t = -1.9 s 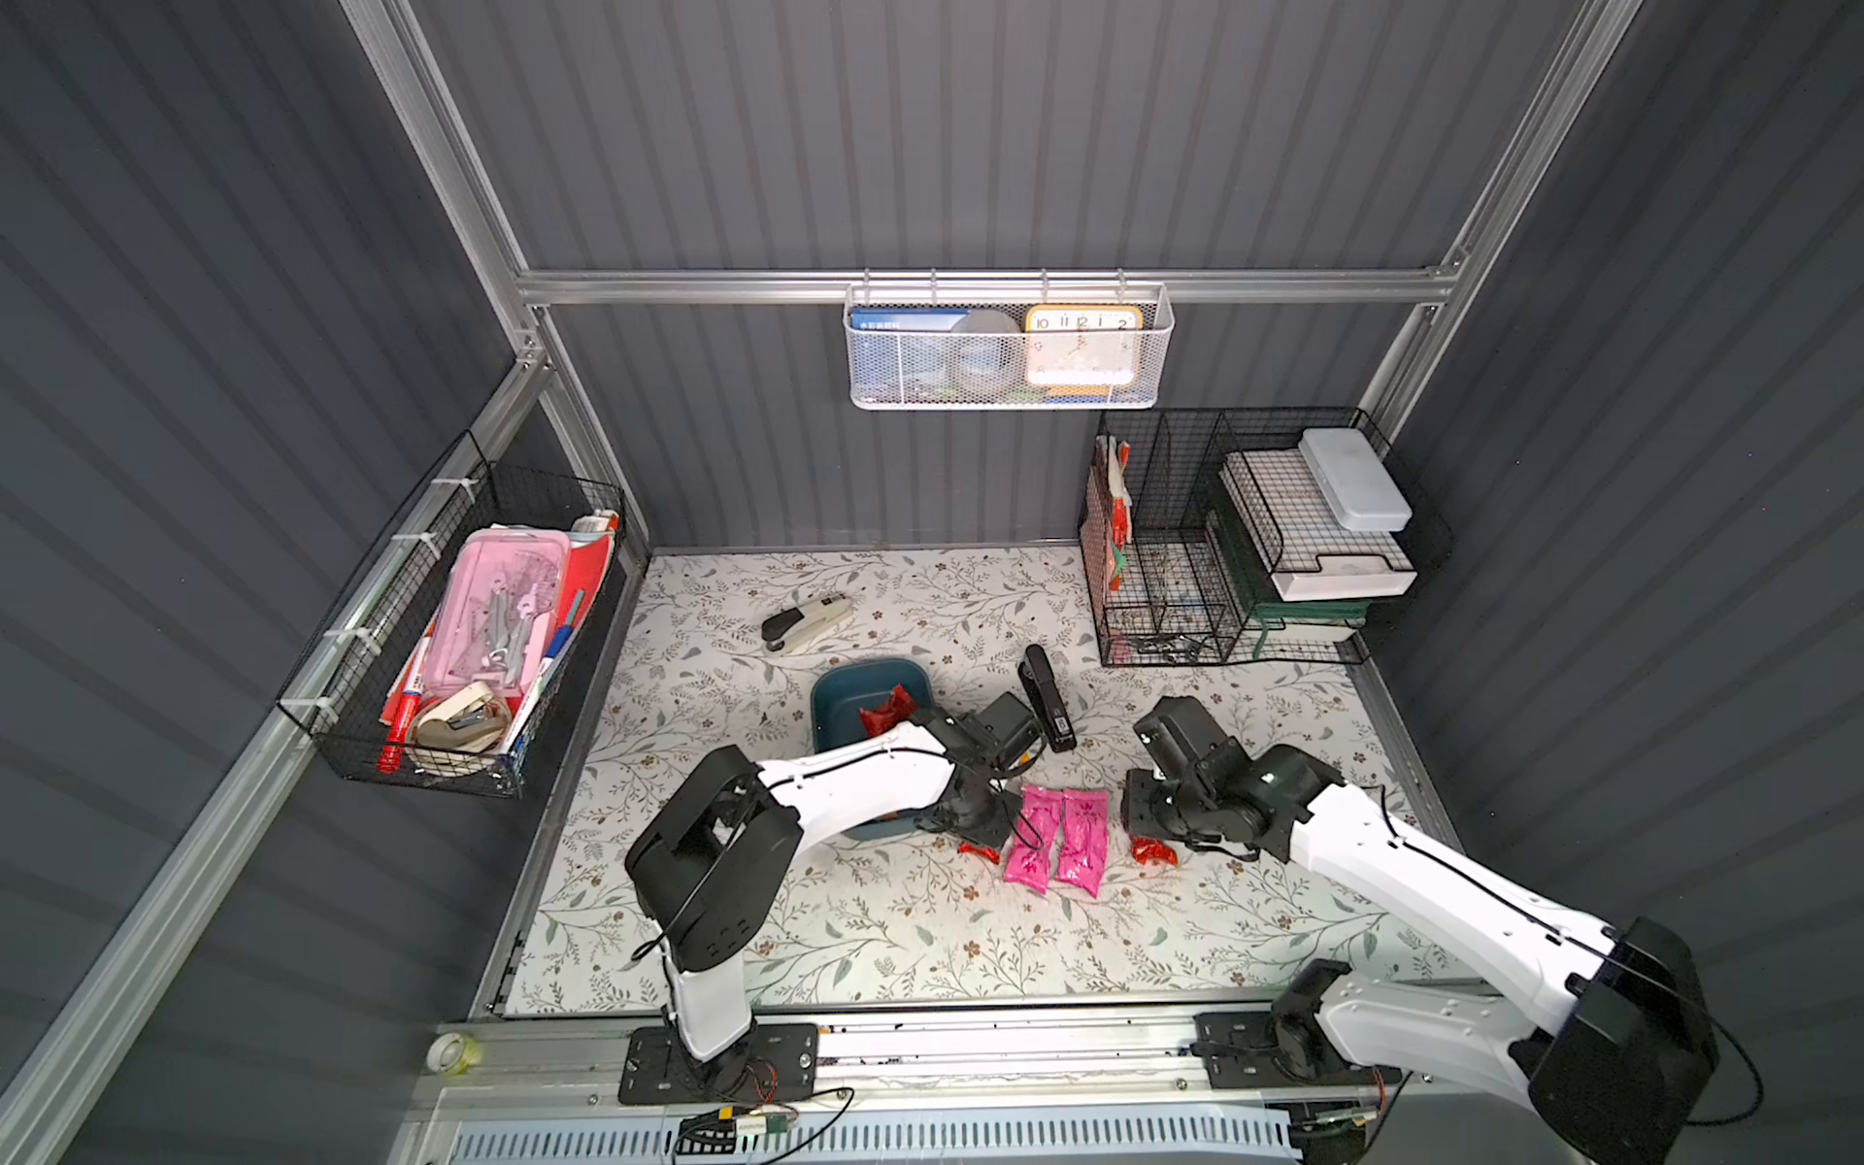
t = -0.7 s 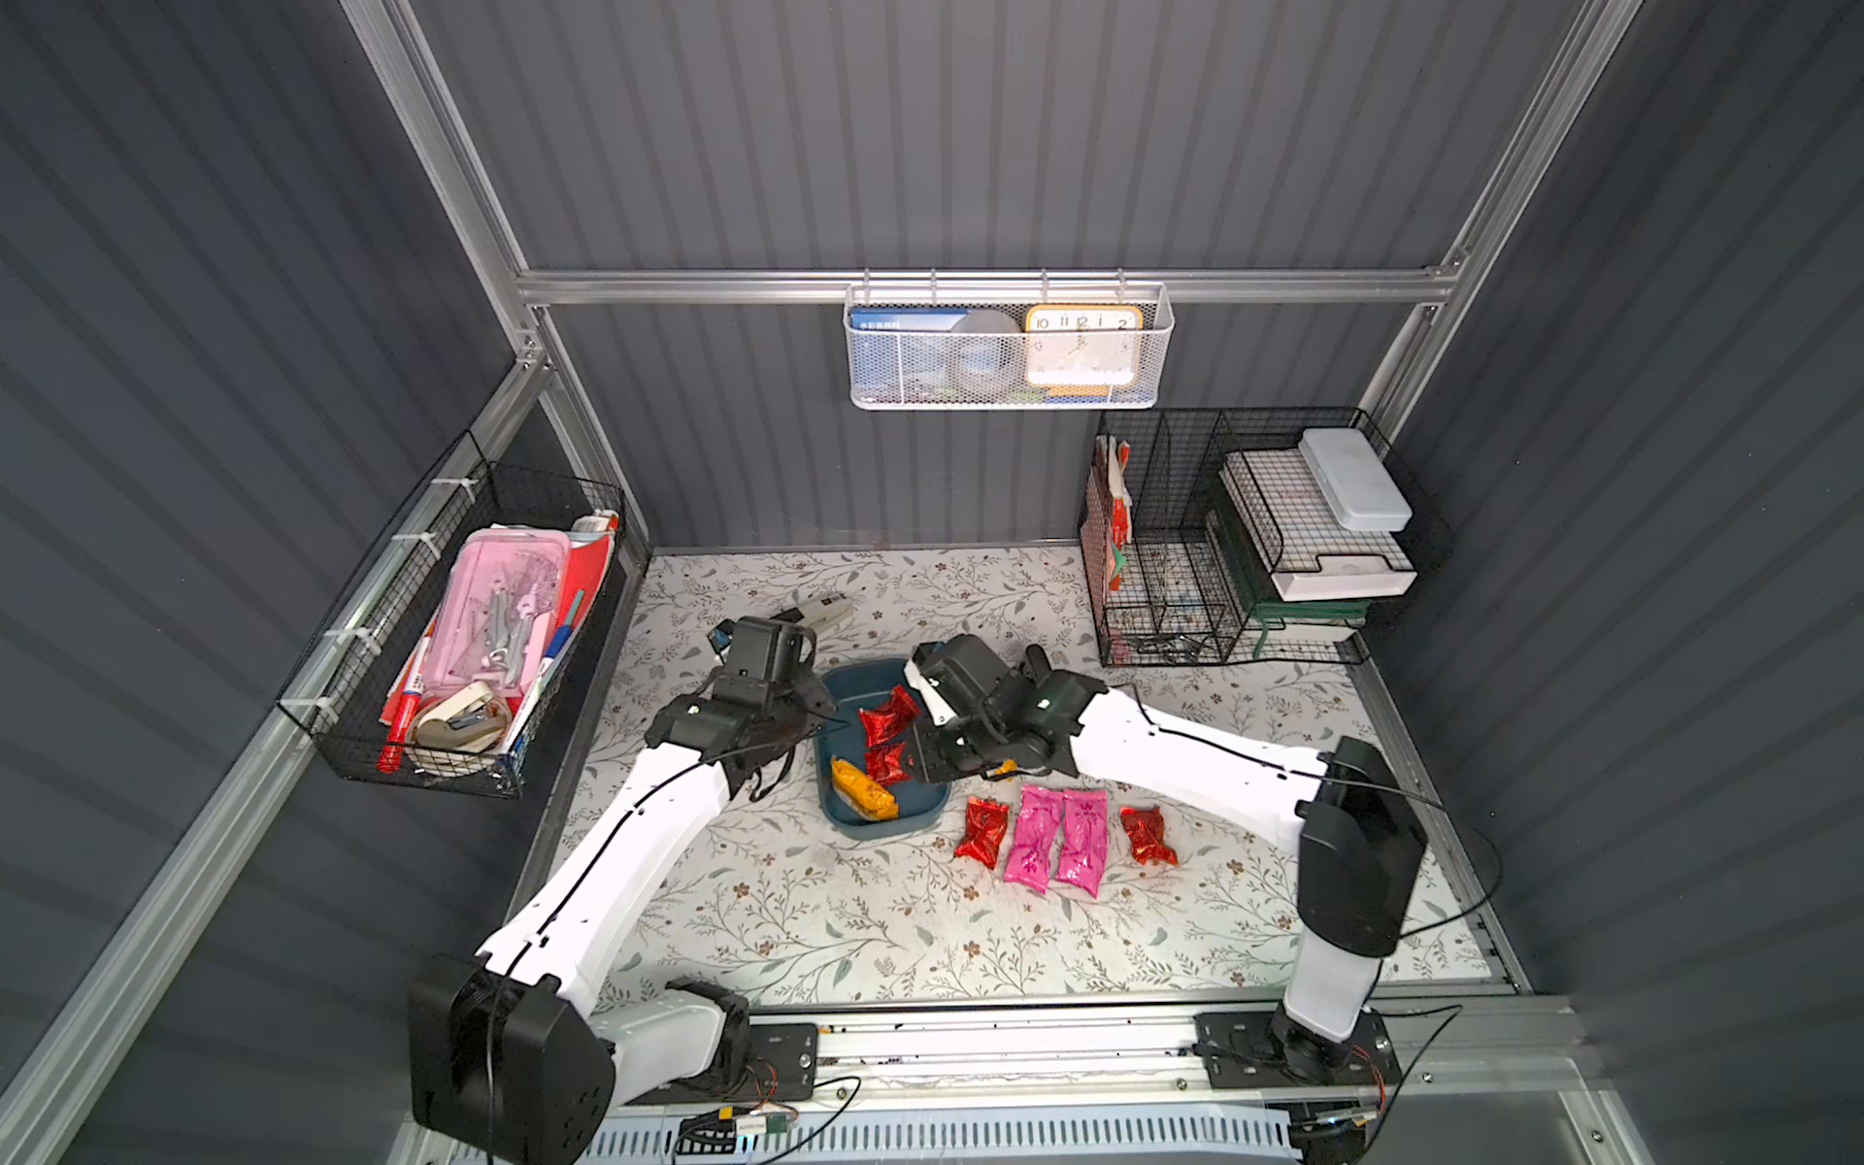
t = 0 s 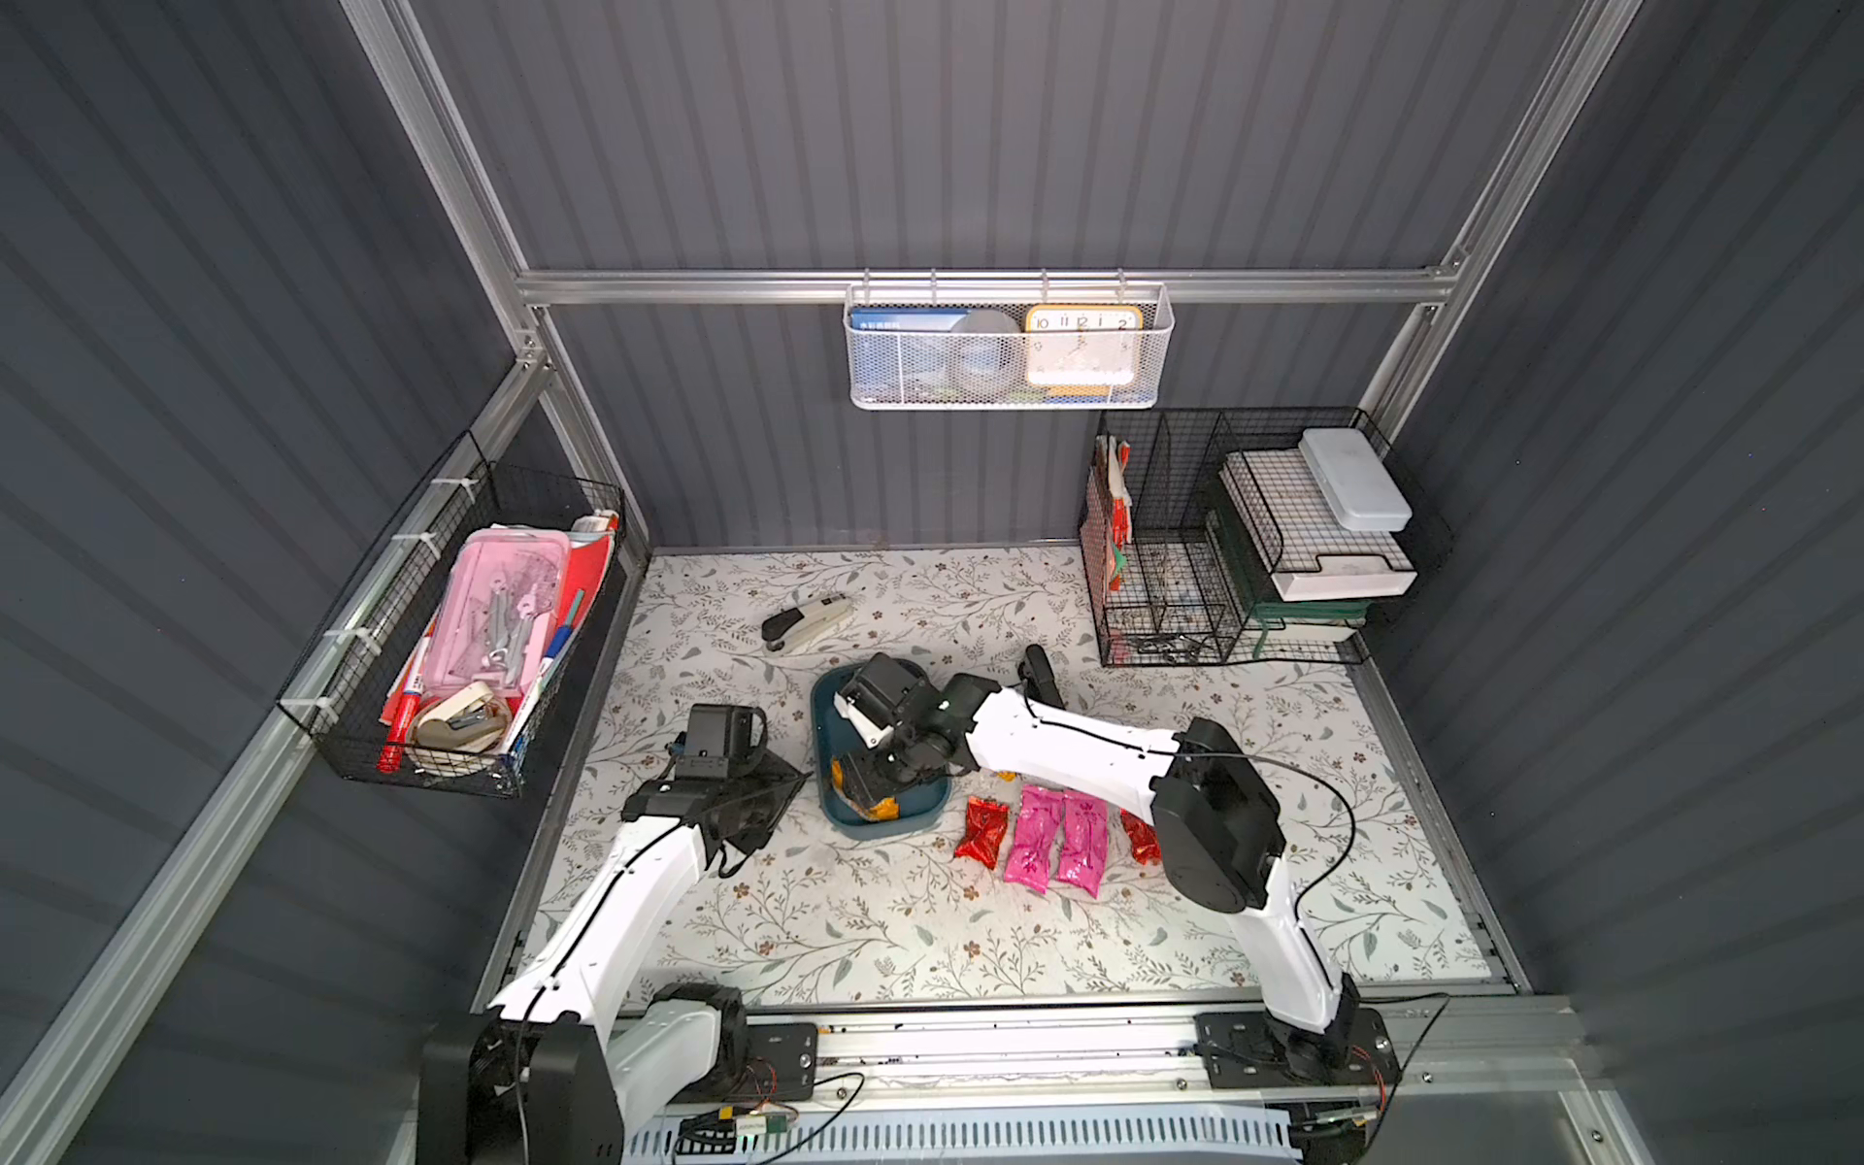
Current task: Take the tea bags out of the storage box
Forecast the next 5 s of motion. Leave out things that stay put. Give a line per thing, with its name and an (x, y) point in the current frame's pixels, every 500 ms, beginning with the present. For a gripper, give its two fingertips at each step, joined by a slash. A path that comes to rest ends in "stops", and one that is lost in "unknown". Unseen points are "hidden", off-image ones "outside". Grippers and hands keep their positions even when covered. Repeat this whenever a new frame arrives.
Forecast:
yellow tea bag: (862, 789) (862, 790) (862, 792) (889, 773) (1003, 756) (1112, 759) (1127, 766) (1133, 758) stops
robot's left gripper: (772, 807)/(794, 776) (773, 814)/(793, 781) (768, 797)/(789, 765) (762, 789)/(787, 760) (770, 772)/(796, 747) (782, 758)/(807, 736) (781, 745)/(806, 723) (783, 746)/(808, 726) (786, 757)/(810, 735) (791, 782)/(814, 758) (794, 801)/(814, 776)
robot's right gripper: (847, 793)/(880, 774) (845, 801)/(875, 780) (851, 792)/(862, 784) (850, 750)/(860, 744) (1000, 745)/(1009, 744) (1120, 744)/(1126, 747) (1119, 746)/(1128, 751) (1141, 732)/(1171, 744) (1045, 719)/(1076, 720) (902, 735)/(932, 722) (890, 753)/(913, 727)

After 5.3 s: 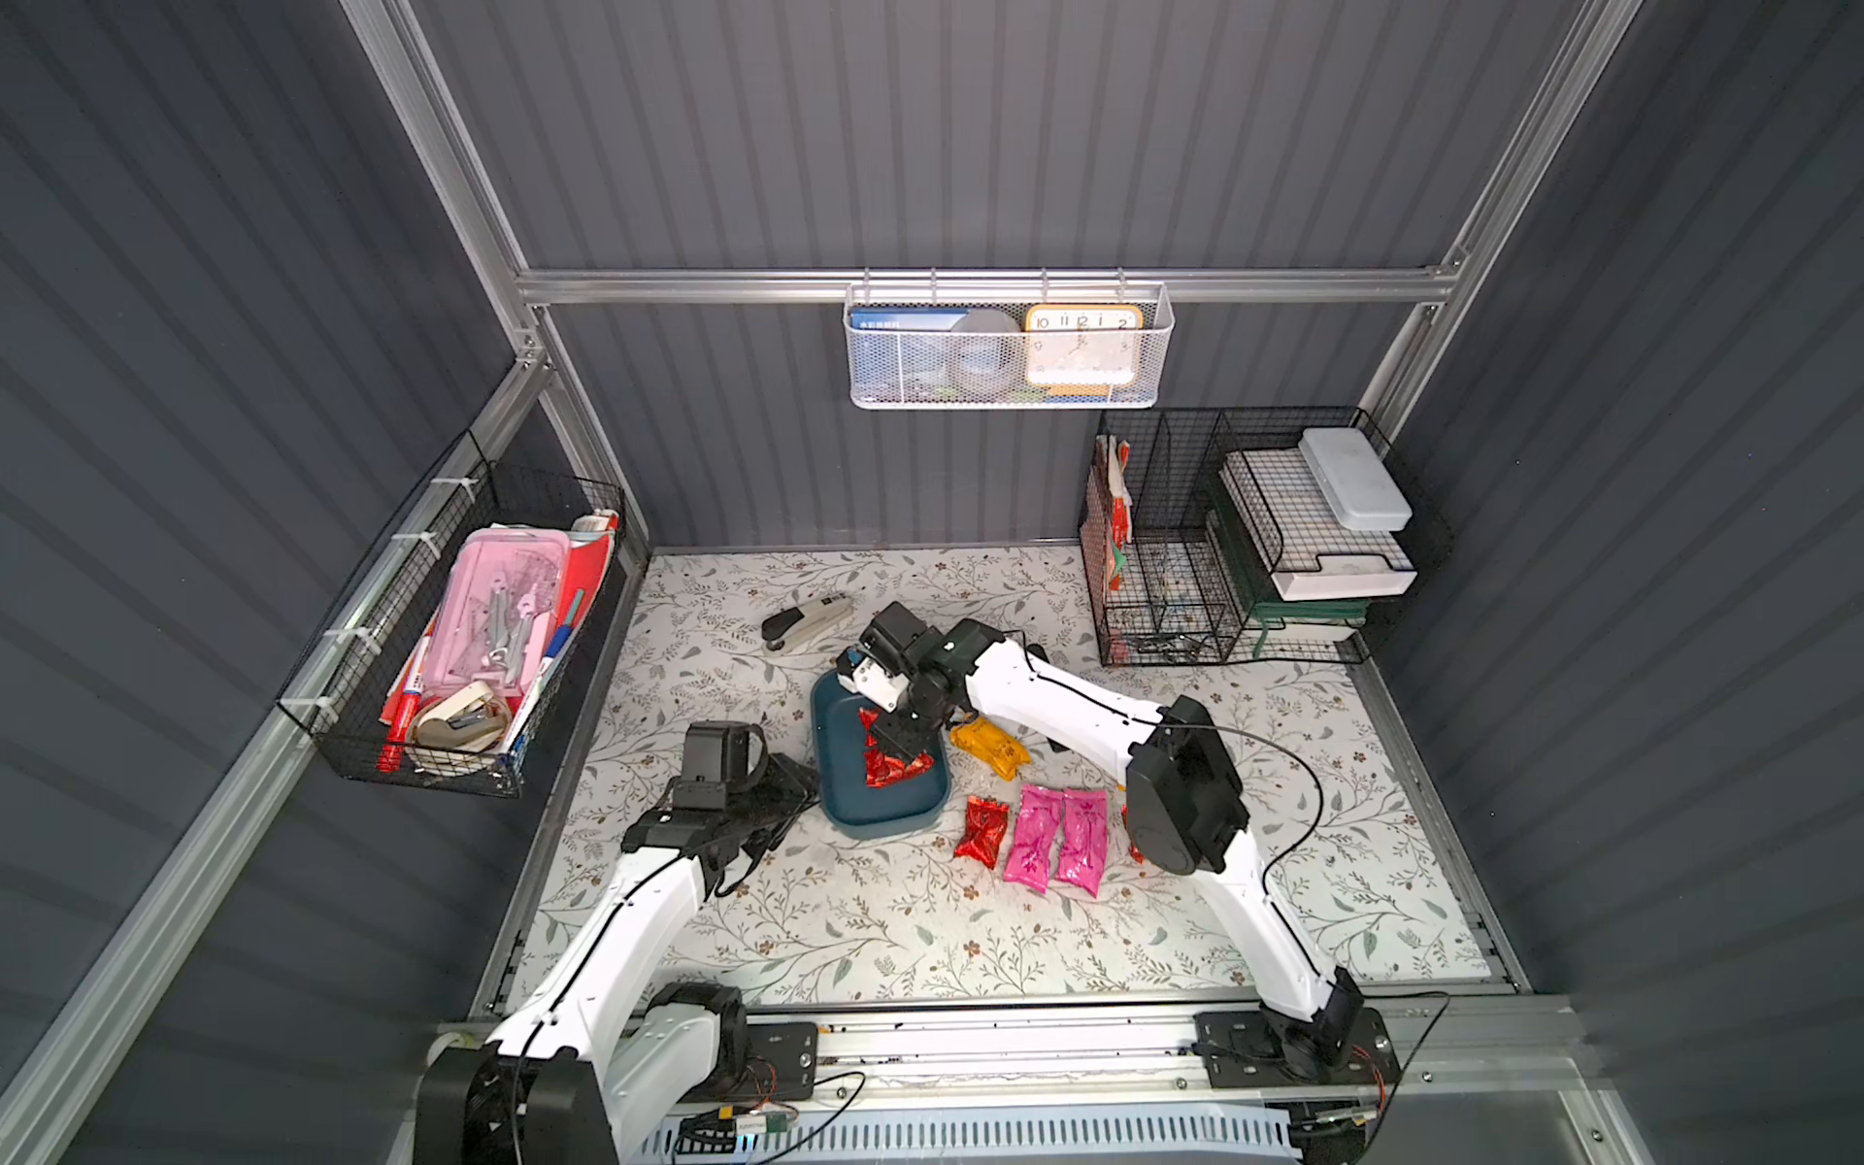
red tea bag: (897, 763) (897, 763) (891, 757) (909, 752) (1056, 735) (1107, 739) (1100, 745) (1098, 746) (1098, 746) (1098, 746) hidden
robot's left gripper: (794, 803)/(815, 778) (794, 805)/(815, 779) (792, 799)/(813, 773) (788, 796)/(809, 771) (789, 781)/(812, 758) (795, 779)/(818, 757) (797, 778)/(820, 756) (797, 778)/(820, 756) (799, 762)/(822, 740) (835, 682)/(873, 674) (860, 687)/(896, 698)
robot's right gripper: (885, 753)/(905, 725) (893, 762)/(905, 745) (893, 758)/(894, 757) (910, 741)/(910, 740) (1064, 731)/(1064, 731) (1121, 735)/(1121, 736) (1102, 738)/(1102, 738) (1100, 721)/(1121, 730) (998, 700)/(1026, 699) (1019, 716)/(1048, 716) (1051, 722)/(1082, 724)

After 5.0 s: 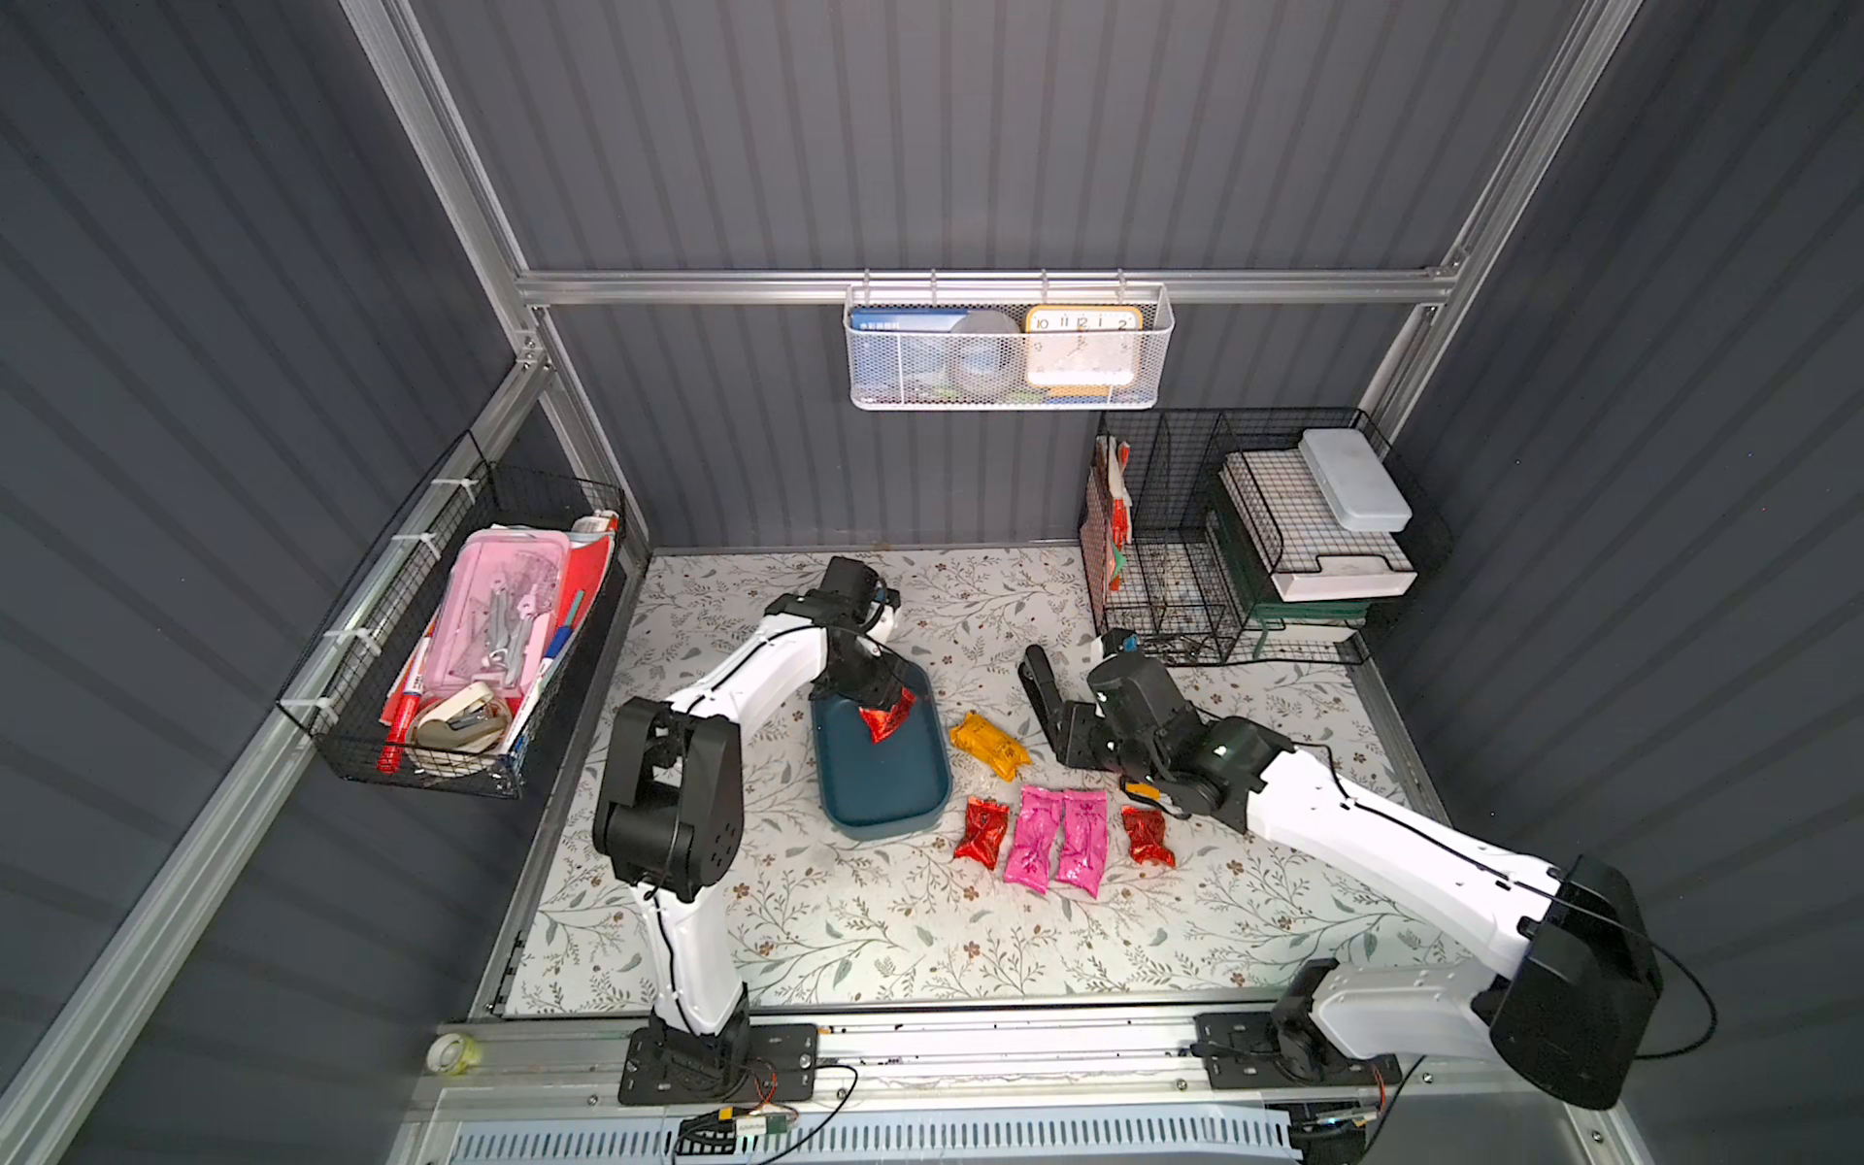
red tea bag: (885, 711) (882, 713) (880, 709) (893, 702) (947, 705) (1001, 707) stops
robot's left gripper: (861, 684)/(897, 696) (878, 701)/(905, 717) (886, 700)/(893, 705) (885, 679)/(887, 680) (947, 677)/(948, 676) (1013, 702)/(1013, 701) (1010, 701)/(1023, 697) (984, 657)/(1020, 645) (750, 628)/(804, 600) (653, 696)/(725, 663) (691, 693)/(761, 673)
robot's right gripper: (1051, 722)/(1082, 724) (1061, 719)/(1092, 722) (1067, 723)/(1098, 725) (1073, 721)/(1104, 724) (1098, 722)/(1129, 727) (1124, 730)/(1155, 737) (1144, 741)/(1175, 749) (1146, 741)/(1177, 749) (1230, 723)/(1272, 742) (1234, 712)/(1281, 726) (1205, 705)/(1265, 714)

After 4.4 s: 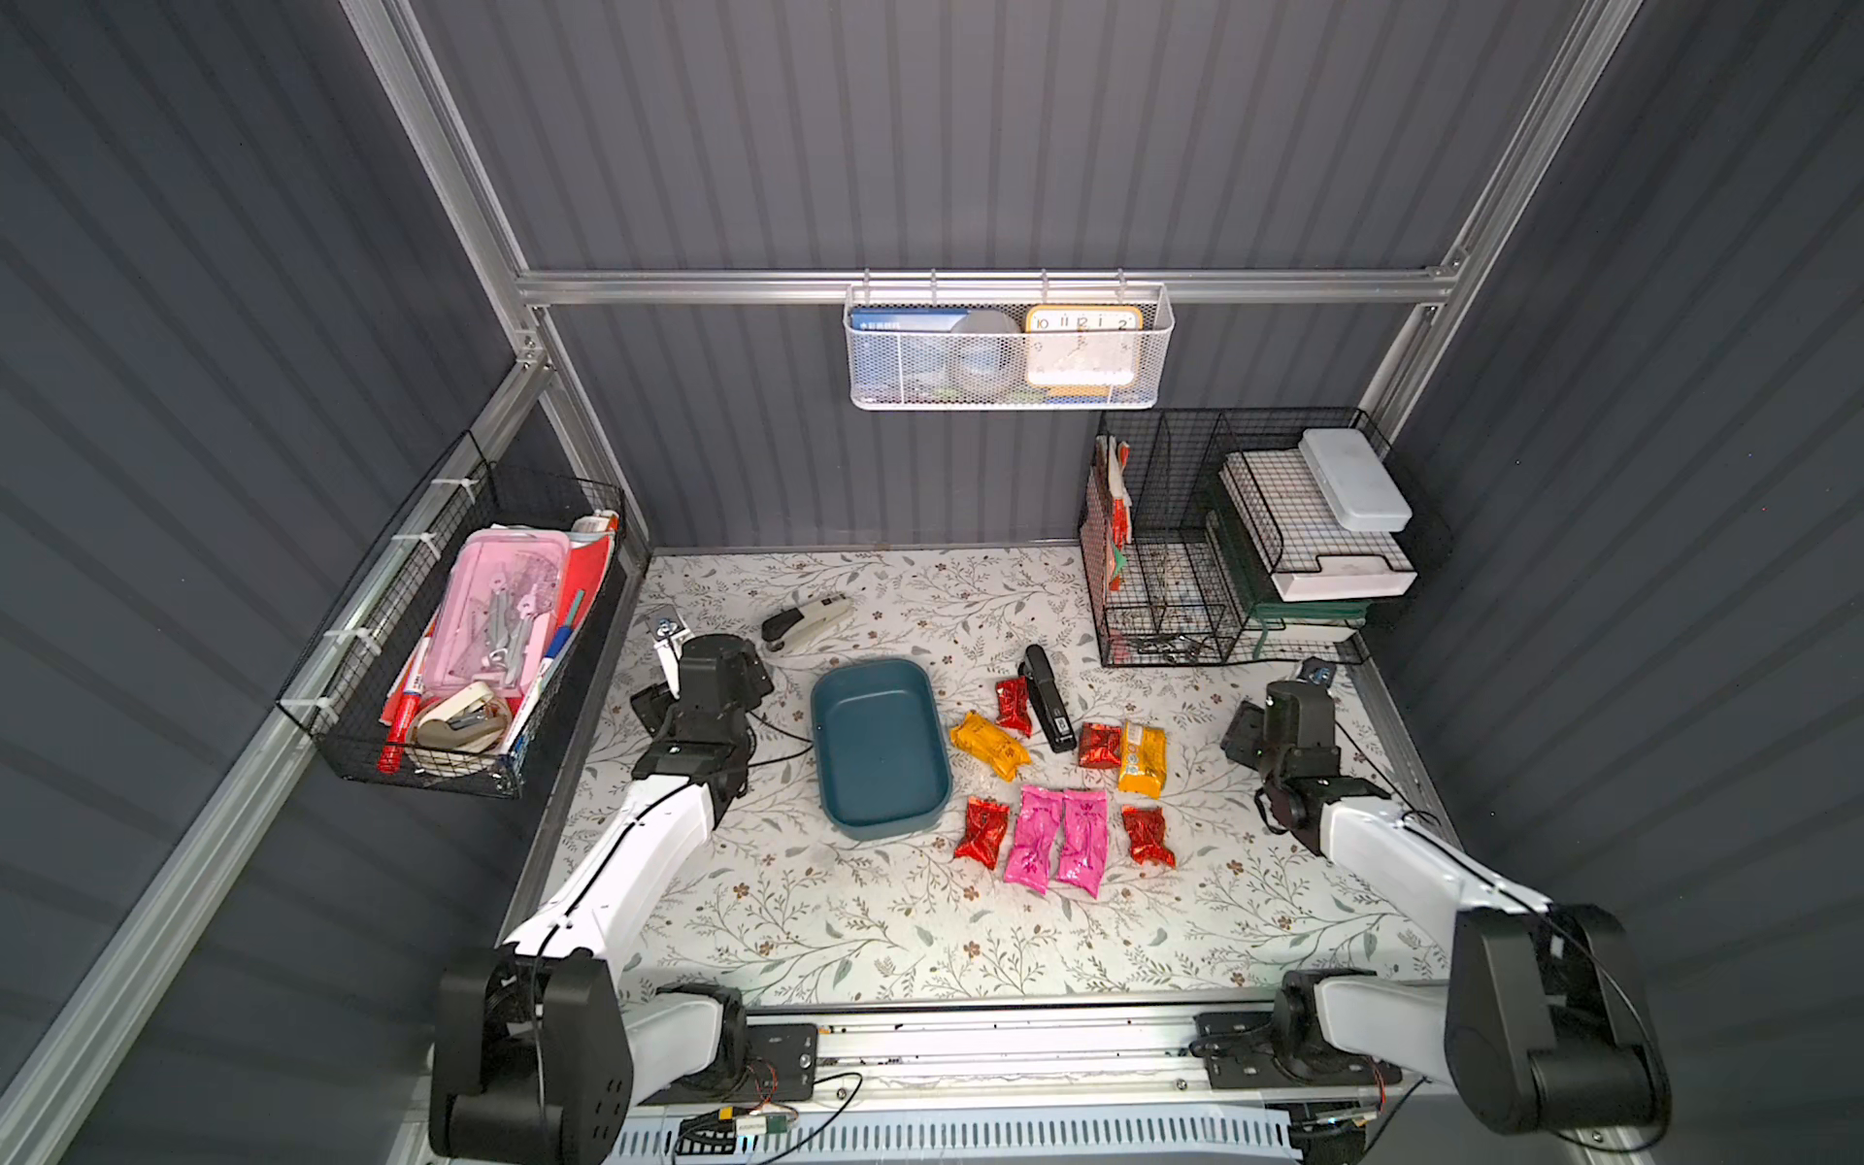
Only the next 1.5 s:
robot's left gripper: (659, 685)/(731, 651) (681, 695)/(752, 672) (723, 686)/(791, 678) (722, 677)/(790, 670)
robot's right gripper: (1243, 715)/(1290, 732) (1210, 700)/(1264, 708) (1203, 689)/(1269, 698) (1199, 687)/(1265, 694)

